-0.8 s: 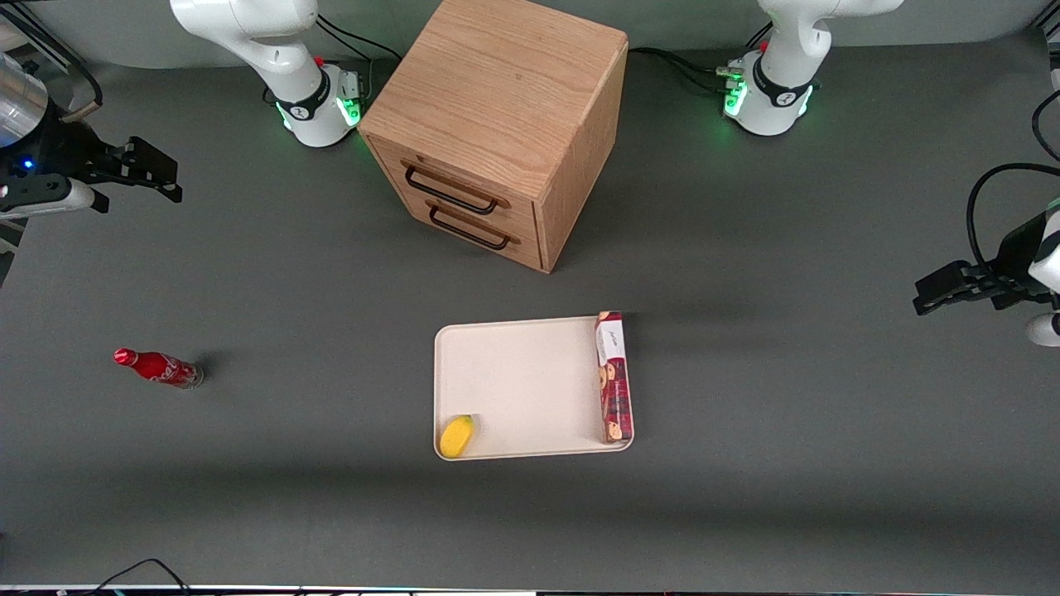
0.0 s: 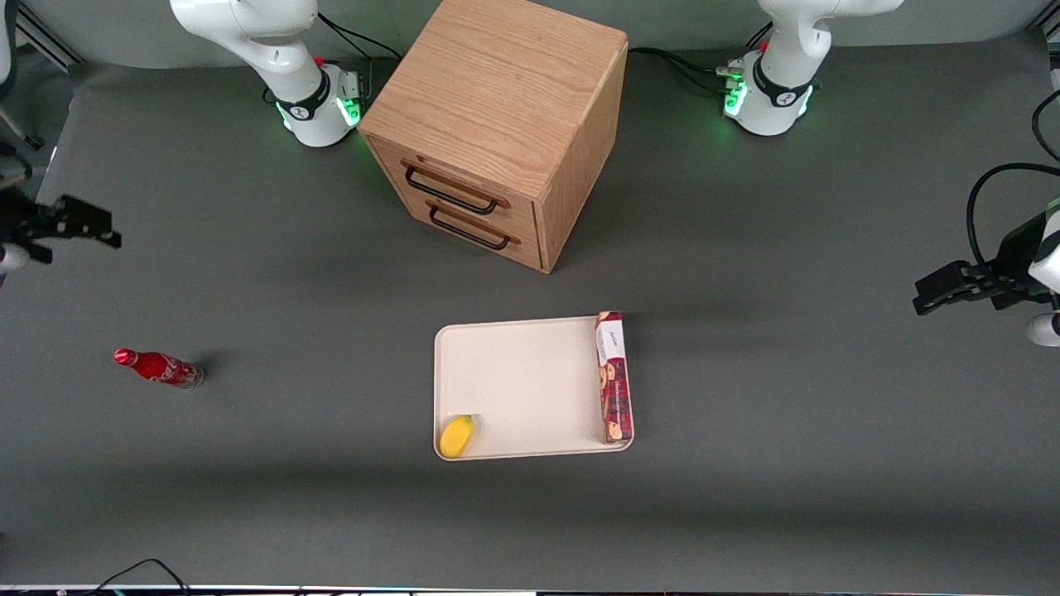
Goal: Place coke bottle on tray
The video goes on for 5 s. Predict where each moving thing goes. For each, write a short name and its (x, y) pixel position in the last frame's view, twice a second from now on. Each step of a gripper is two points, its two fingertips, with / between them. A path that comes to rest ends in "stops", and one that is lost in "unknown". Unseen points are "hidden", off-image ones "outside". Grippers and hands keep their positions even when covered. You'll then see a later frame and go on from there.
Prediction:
red coke bottle: (162, 368) (162, 368) (162, 368) (162, 368) (159, 372) (230, 350) (301, 327) (372, 304) (430, 341) (453, 357) (452, 356)
gripper: (57, 257)/(120, 243) (66, 358)/(122, 337) (95, 377)/(146, 356) (113, 368)/(150, 352) (119, 364)/(135, 357) (68, 351)/(87, 342) (143, 306)/(164, 298) (334, 278)/(355, 277) (432, 331)/(449, 334) (432, 339)/(454, 343) (346, 297)/(405, 306)

